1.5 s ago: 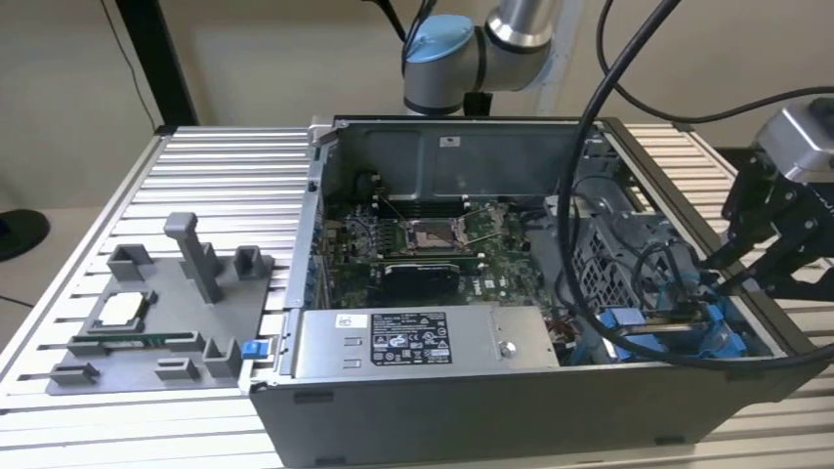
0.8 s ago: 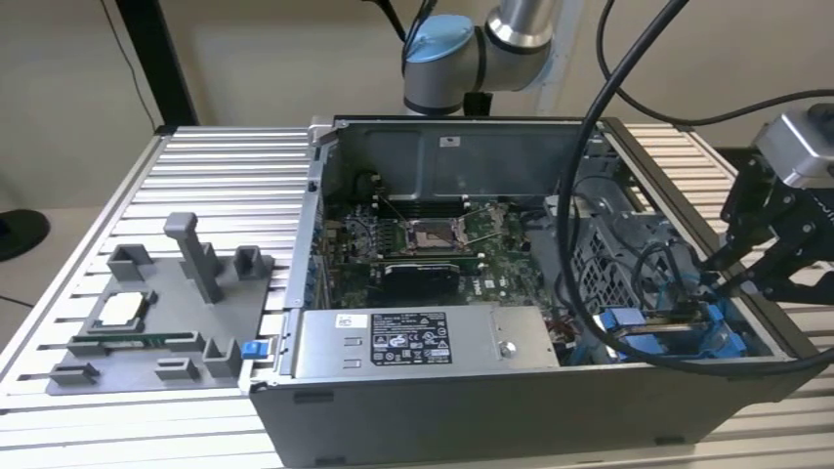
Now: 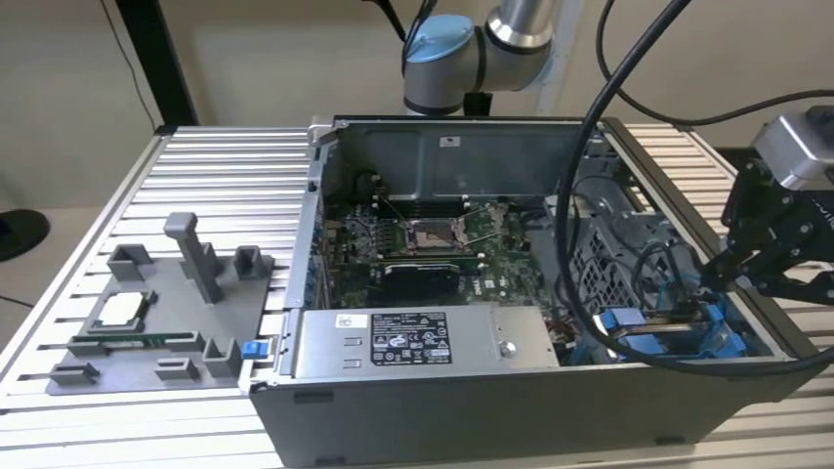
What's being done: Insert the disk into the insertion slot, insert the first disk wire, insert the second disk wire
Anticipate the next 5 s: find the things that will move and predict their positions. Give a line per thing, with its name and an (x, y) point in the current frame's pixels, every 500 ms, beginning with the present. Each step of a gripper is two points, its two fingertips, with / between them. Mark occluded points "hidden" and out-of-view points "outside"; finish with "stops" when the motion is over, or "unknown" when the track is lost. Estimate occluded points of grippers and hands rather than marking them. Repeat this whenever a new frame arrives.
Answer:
black disk cable: (662, 266) (662, 265) (662, 264) (662, 264) (662, 263) (662, 262) (661, 258) (660, 255) (660, 252) stops
gripper: (707, 230)/(750, 313) (706, 228)/(748, 312) (705, 228)/(747, 311) (714, 274)/(714, 274) (714, 274)/(714, 274) (715, 272)/(715, 272) (714, 266)/(714, 266) (711, 261)/(711, 261) (708, 256)/(708, 256) (707, 251)/(707, 251) (705, 250)/(705, 250)

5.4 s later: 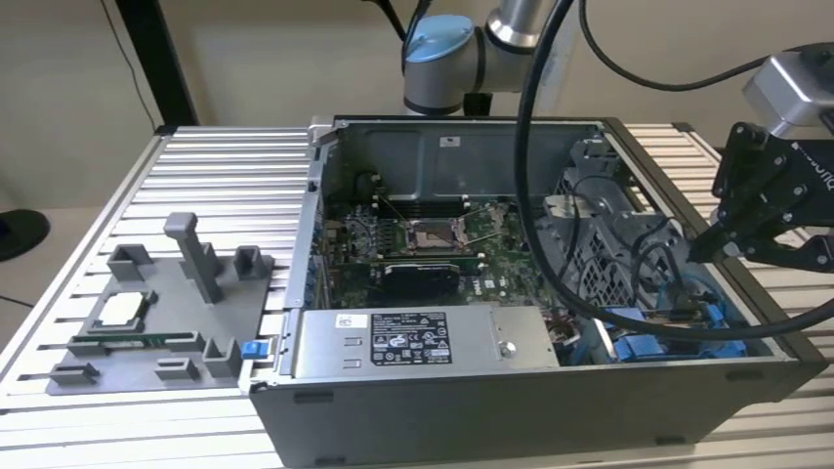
black disk cable: (658, 248) (655, 248) (652, 249) (650, 252) (649, 255) (647, 258) (645, 261) stops
gripper: (705, 250)/(705, 250) (702, 250)/(702, 250) (690, 253)/(690, 253) (681, 258)/(681, 258) (677, 263)/(677, 263) (677, 271)/(677, 271) (680, 278)/(680, 278) (683, 285)/(683, 285) stops

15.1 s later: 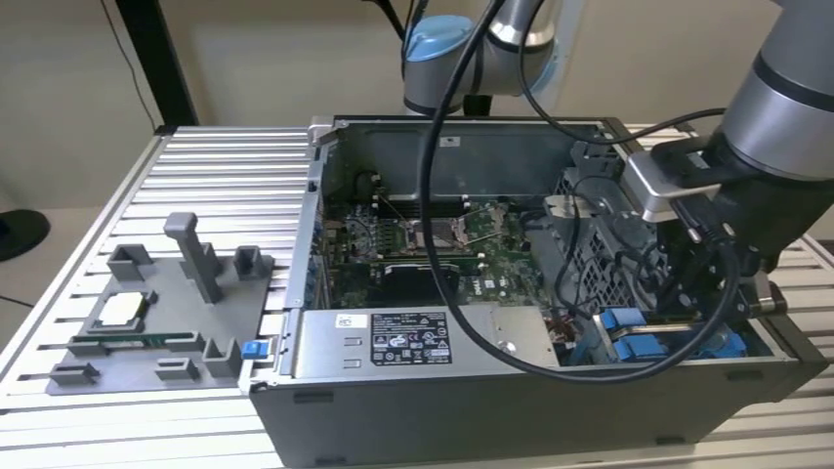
gripper: (672, 299)/(672, 299) (673, 300)/(673, 300) (673, 300)/(673, 300) (672, 300)/(672, 300) (670, 300)/(670, 300) (670, 299)/(670, 299) (670, 299)/(670, 299) (670, 299)/(670, 299) (670, 300)/(670, 300) (653, 257)/(700, 336) (653, 256)/(700, 336)

